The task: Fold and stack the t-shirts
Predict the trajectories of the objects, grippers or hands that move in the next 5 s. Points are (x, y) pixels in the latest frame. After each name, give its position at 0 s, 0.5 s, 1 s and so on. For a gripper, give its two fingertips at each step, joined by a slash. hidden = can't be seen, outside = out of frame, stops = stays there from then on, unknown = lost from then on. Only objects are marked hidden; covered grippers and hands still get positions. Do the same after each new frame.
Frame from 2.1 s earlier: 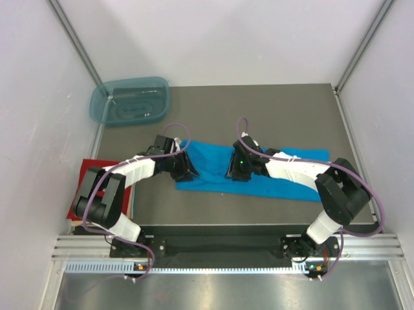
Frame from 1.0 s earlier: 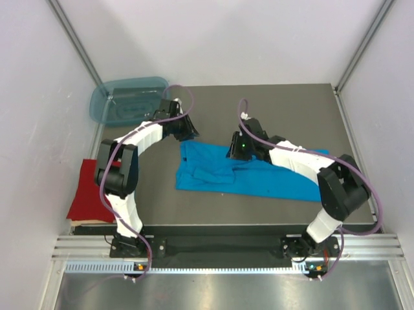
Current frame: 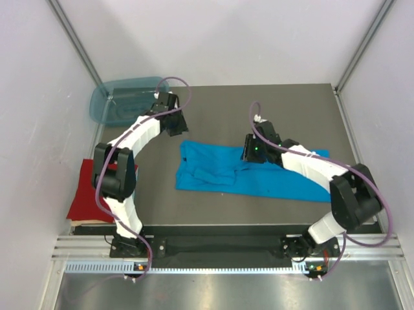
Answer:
blue t-shirt: (254, 171) (254, 171) (254, 171) (254, 171) (256, 169) (259, 163) (263, 156) (265, 155) stops
robot's left gripper: (182, 133)/(188, 130) (179, 173)/(187, 170) (176, 191)/(183, 186) (179, 186)/(181, 184) (179, 184)/(179, 184) (183, 157)/(183, 157) (180, 121)/(190, 117) (198, 136)/(207, 131) (242, 193)/(251, 188) (275, 203)/(281, 198) (279, 210)/(284, 206)
robot's right gripper: (242, 158)/(248, 158) (236, 146)/(247, 146) (200, 134)/(206, 131) (190, 144)/(195, 141) (185, 143)/(185, 142) (197, 123)/(197, 123) (236, 98)/(236, 98) (256, 94)/(263, 98) (293, 82)/(313, 93) (312, 110)/(335, 123) (315, 116)/(339, 130)

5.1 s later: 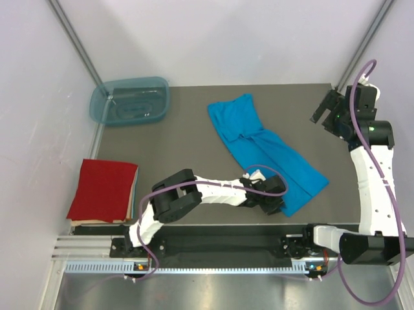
blue t-shirt: (267, 154) (262, 158) (257, 161) (250, 164) (242, 167) (238, 168) stops
robot's left gripper: (280, 210)/(284, 206) (282, 209)/(282, 209) (254, 219)/(254, 219) (230, 222)/(230, 222) (210, 219)/(210, 219) (205, 191)/(213, 188) (203, 130)/(211, 126) (206, 120)/(213, 117) (210, 114)/(215, 111) (211, 111)/(213, 110) (215, 107)/(215, 107)
robot's right gripper: (315, 117)/(339, 130) (315, 117)/(339, 131) (306, 122)/(329, 134) (290, 131)/(311, 139) (278, 138)/(297, 145) (260, 131)/(275, 135) (252, 123)/(260, 125) (250, 110)/(256, 113) (255, 106)/(261, 110) (256, 103)/(259, 106) (257, 102)/(257, 102)

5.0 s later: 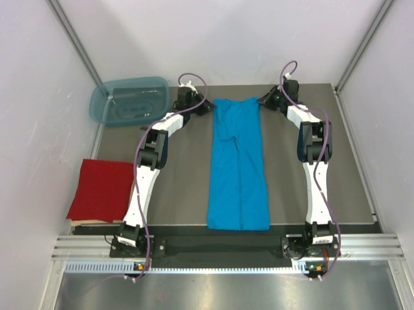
robot's left gripper: (214, 106)/(214, 106) (210, 103)/(213, 100) (188, 105)/(193, 101) (180, 160)/(185, 156) (179, 156)/(185, 152) (181, 156)/(186, 152) (182, 157)/(187, 153) stops
robot's right gripper: (258, 102)/(258, 102) (263, 96)/(264, 97) (264, 86)/(267, 87) (210, 122)/(212, 121) (219, 124)/(221, 123) (221, 130)/(222, 128) (220, 130)/(222, 128) (222, 129)/(222, 129) (230, 122)/(230, 122) (241, 117)/(241, 117) (247, 111)/(251, 111)

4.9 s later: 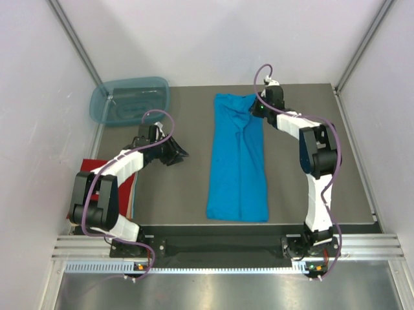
robot's right gripper: (249, 110)/(249, 110) (239, 106)/(239, 106) (233, 121)/(233, 121) (235, 117)/(235, 117) (243, 110)/(243, 110) (245, 110)/(245, 110) (237, 109)/(237, 109) (229, 103)/(229, 103) (225, 105)/(225, 105) (231, 100)/(231, 100) (238, 101)/(238, 101)

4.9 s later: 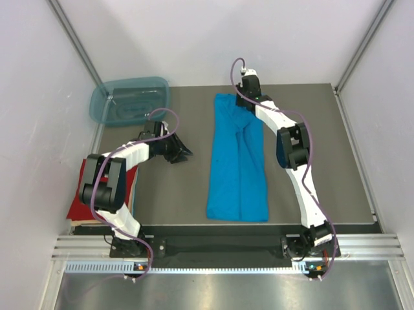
robot's left gripper: (187, 158)/(192, 154) (185, 155)/(191, 150) (189, 172)/(196, 168) (210, 199)/(215, 198) (237, 212)/(244, 212) (239, 213)/(245, 213) (242, 214)/(243, 214) (241, 215)/(241, 215) (241, 215)/(241, 215) (240, 215)/(240, 215) (237, 217)/(237, 217)
robot's right gripper: (237, 101)/(237, 101) (243, 100)/(244, 100) (260, 106)/(269, 108) (268, 189)/(275, 192) (265, 205)/(271, 207) (265, 207)/(271, 209) (266, 205)/(271, 207) (265, 209)/(271, 211) (267, 216)/(267, 216) (268, 213)/(271, 214) (263, 204)/(263, 204)

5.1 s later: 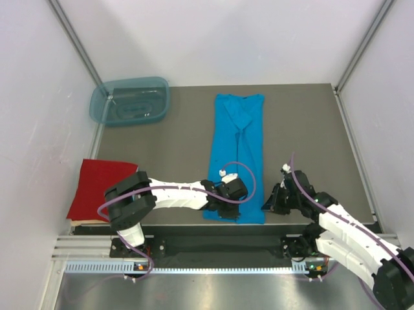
robot's left gripper: (237, 218)/(237, 218) (235, 219)/(238, 219) (227, 210)/(232, 210) (218, 223)/(223, 222) (209, 211)/(213, 210) (205, 215)/(210, 214) (206, 218)/(211, 216) (198, 213)/(206, 211) stops
robot's right gripper: (262, 208)/(262, 208) (264, 209)/(264, 209) (254, 210)/(255, 210) (256, 216)/(256, 216) (226, 211)/(226, 211) (227, 215)/(227, 215) (232, 217)/(232, 217) (244, 215)/(247, 215) (259, 217)/(259, 217) (264, 221)/(264, 221) (261, 214)/(264, 215)

